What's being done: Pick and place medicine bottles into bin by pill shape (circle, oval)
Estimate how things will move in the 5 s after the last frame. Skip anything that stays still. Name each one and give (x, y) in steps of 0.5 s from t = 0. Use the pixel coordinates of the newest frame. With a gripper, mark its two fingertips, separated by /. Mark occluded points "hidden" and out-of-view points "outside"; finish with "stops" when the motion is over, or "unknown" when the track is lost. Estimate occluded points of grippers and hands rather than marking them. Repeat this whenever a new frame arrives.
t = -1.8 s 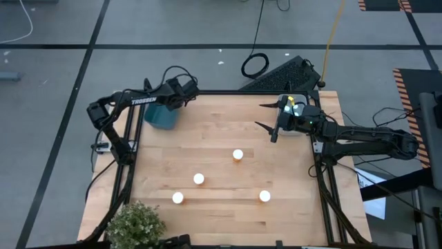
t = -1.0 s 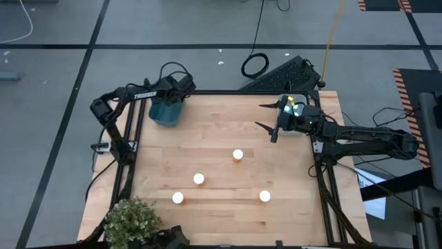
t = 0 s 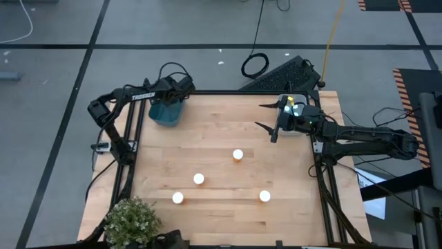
robot's left gripper: (161, 96)/(174, 94) (172, 92)/(184, 93) (202, 101)/(212, 110) (227, 130)/(232, 147) (235, 143)/(239, 159) (238, 146)/(242, 163) (238, 147)/(241, 160) (237, 149)/(239, 159) (233, 145)/(235, 156) (208, 120)/(213, 130) (179, 94)/(188, 99)
robot's right gripper: (255, 121)/(259, 106) (254, 124)/(258, 109) (254, 129)/(257, 115) (255, 135)/(257, 121) (256, 137)/(258, 123) stops

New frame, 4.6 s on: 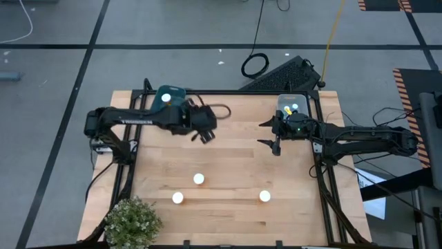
robot's left gripper: (203, 113)/(209, 122) (175, 94)/(184, 99) (175, 93)/(184, 97) (173, 98)/(182, 101) (173, 98)/(183, 102) (175, 95)/(186, 100) (188, 126)/(196, 135) (189, 157)/(196, 168) (193, 170)/(201, 182) (195, 172)/(204, 184) (197, 172)/(203, 181)
robot's right gripper: (257, 139)/(259, 126) (257, 139)/(259, 125) (257, 139)/(258, 125) (256, 140)/(258, 126) (256, 141)/(258, 127) (257, 141)/(258, 127) (258, 150)/(259, 137) (258, 156)/(258, 142) stops

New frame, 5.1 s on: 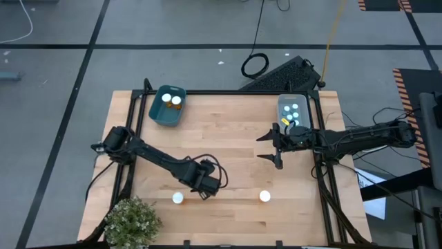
robot's left gripper: (197, 173)/(203, 181) (196, 172)/(201, 180) (190, 145)/(196, 154) (174, 112)/(181, 120) (161, 98)/(169, 105) (161, 99)/(170, 103) (162, 97)/(170, 102) (161, 102)/(169, 107) (161, 101)/(170, 107) (163, 96)/(174, 103) (185, 111)/(192, 119)
robot's right gripper: (257, 155)/(257, 140) (257, 155)/(257, 140) (257, 154)/(257, 140) (257, 154)/(257, 140) (258, 155)/(258, 142) (258, 155)/(258, 142) (258, 155)/(258, 142) (258, 155)/(258, 142) (258, 155)/(258, 142) (258, 156)/(259, 142) (268, 173)/(266, 160)

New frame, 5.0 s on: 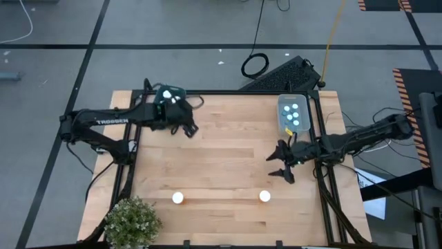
amber bottle with white cap: (264, 196) (264, 196) (264, 197) (260, 199) (254, 189) (247, 173) (244, 163) (244, 160) (244, 160) (237, 154) (216, 137)
robot's left gripper: (185, 111)/(192, 119) (205, 130)/(211, 141) (208, 135)/(214, 146) (211, 134)/(216, 145) (216, 136)/(221, 148) (230, 150)/(231, 168) (242, 150)/(241, 169) (245, 149)/(244, 165) (245, 153)/(245, 163) (243, 151)/(243, 161) (216, 128)/(218, 138)
robot's right gripper: (268, 173)/(266, 160) (281, 195)/(278, 182) (270, 207)/(268, 194) (261, 206)/(259, 195) (253, 198)/(252, 191) (243, 179)/(243, 171) (241, 166)/(242, 158) (241, 165)/(241, 157) (240, 165)/(241, 157) (240, 164)/(242, 154) (241, 162)/(243, 148)

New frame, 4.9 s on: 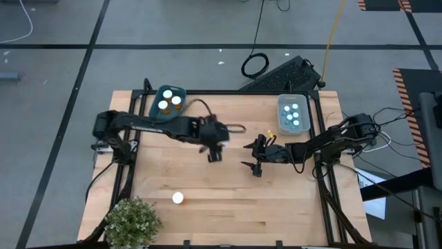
amber bottle with white cap: (224, 142) (186, 113) (175, 108) (172, 108) (173, 111) stops
robot's left gripper: (223, 135)/(224, 145) (180, 107)/(186, 113) (170, 103)/(177, 108) (169, 106)/(176, 110) (169, 104)/(178, 111) (175, 110)/(183, 121) (182, 159)/(183, 171) (180, 183)/(182, 200) (177, 189)/(180, 206) (179, 190)/(181, 200) (183, 171)/(186, 182)
robot's right gripper: (241, 161)/(243, 147) (241, 162)/(242, 148) (240, 157)/(242, 145) (240, 157)/(242, 145) (240, 157)/(242, 145) (241, 162)/(242, 150) (240, 164)/(241, 152) (241, 174)/(240, 161) stops

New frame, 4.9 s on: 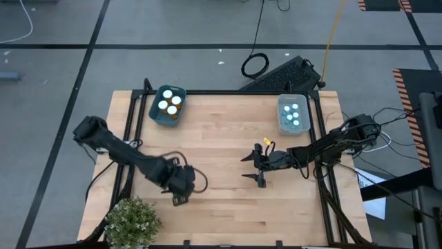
robot's left gripper: (183, 178)/(186, 190) (179, 129)/(182, 139) (157, 101)/(164, 108) (155, 104)/(163, 110) (157, 111)/(166, 117) (160, 107)/(169, 113) (166, 104)/(174, 112) (188, 120)/(190, 125) (191, 134)/(191, 134) (187, 141)/(187, 141) (186, 143)/(186, 143)
robot's right gripper: (241, 174)/(241, 161) (242, 174)/(242, 161) (242, 173)/(242, 160) (243, 173)/(242, 160) (242, 171)/(242, 157) (242, 171)/(242, 157) (245, 165)/(245, 153) (254, 150)/(254, 149) (255, 151)/(255, 151) (263, 151)/(263, 151) (268, 150)/(268, 150)

